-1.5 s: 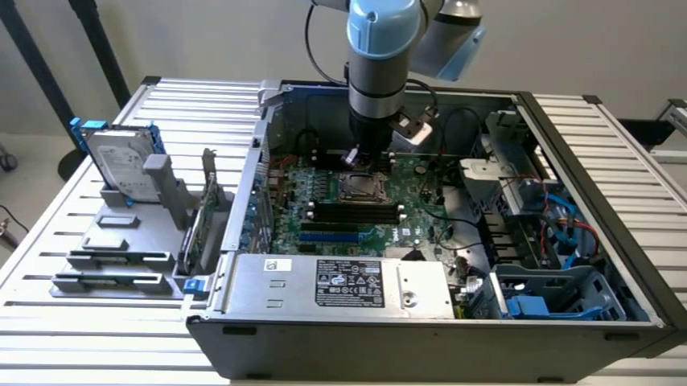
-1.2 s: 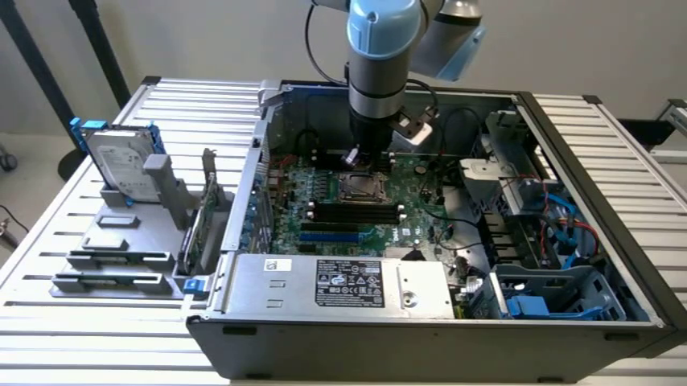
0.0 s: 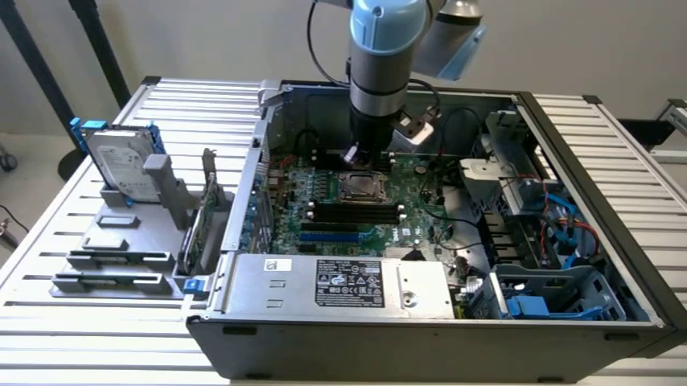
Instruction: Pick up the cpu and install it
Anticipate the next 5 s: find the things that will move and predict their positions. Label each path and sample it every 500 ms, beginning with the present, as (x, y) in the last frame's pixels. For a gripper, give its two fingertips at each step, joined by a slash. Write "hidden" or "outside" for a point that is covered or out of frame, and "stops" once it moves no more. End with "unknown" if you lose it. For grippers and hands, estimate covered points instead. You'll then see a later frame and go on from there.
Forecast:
gripper: (368, 172)/(368, 172) (368, 171)/(368, 171) (368, 171)/(368, 171) (367, 174)/(368, 173) (366, 178)/(366, 178) (359, 181)/(359, 181) (355, 184)/(355, 184) (352, 185)/(352, 184) (348, 186)/(348, 186) (344, 186)/(345, 186) (343, 188)/(343, 188)

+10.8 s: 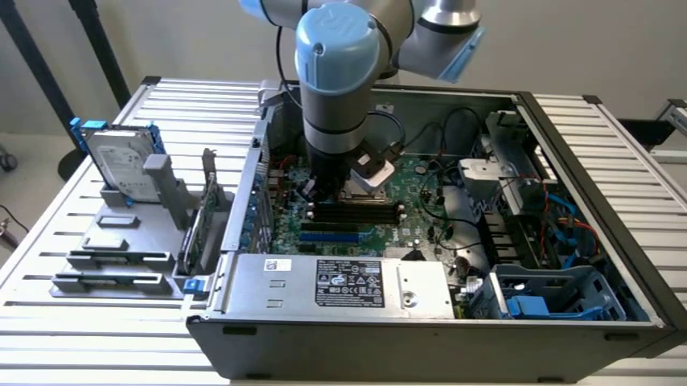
gripper: (333, 201)/(333, 201) (333, 202)/(333, 202) (333, 200)/(333, 200) (333, 193)/(334, 192) (333, 185)/(333, 185) (332, 181)/(333, 181) (332, 178)/(332, 177) stops

